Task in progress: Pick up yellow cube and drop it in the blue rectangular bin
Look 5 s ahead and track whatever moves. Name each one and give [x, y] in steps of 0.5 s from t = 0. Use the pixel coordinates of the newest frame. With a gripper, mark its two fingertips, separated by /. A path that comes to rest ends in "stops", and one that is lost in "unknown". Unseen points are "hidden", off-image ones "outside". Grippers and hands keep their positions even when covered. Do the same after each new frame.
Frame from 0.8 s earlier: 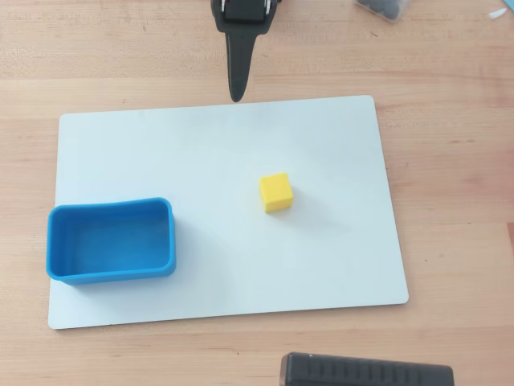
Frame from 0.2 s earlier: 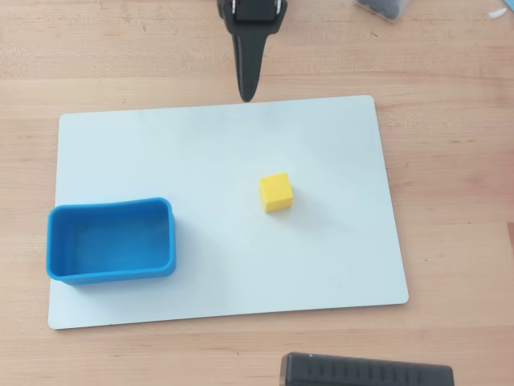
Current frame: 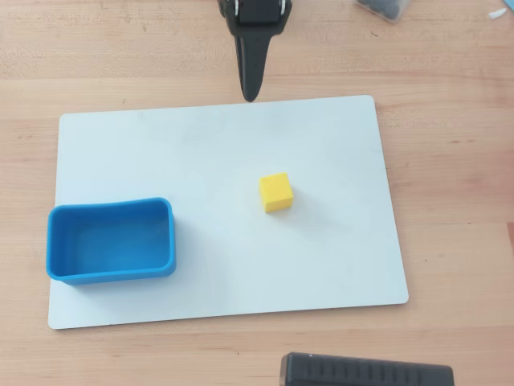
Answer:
yellow cube: [275, 192] [275, 192] [275, 192] [275, 192] [276, 193] [275, 190] [276, 187] [245, 203] [164, 212] [106, 232] [94, 245]
gripper: [252, 107]/[252, 106] [274, 155]/[274, 155] [281, 183]/[281, 183] [279, 185]/[274, 164] [279, 196]/[274, 173] [277, 195]/[272, 174] [279, 198]/[276, 183] [253, 209]/[255, 191] [163, 223]/[174, 207] [114, 220]/[129, 205] [123, 223]/[138, 208]

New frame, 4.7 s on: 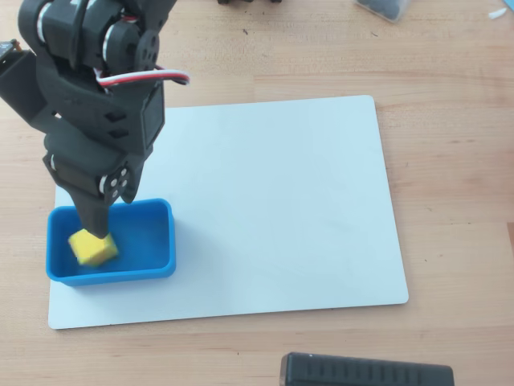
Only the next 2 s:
gripper: [114, 220]/[131, 203] [156, 224]/[167, 210] [226, 167]/[232, 156] [252, 125]/[252, 125] [280, 110]/[280, 110]

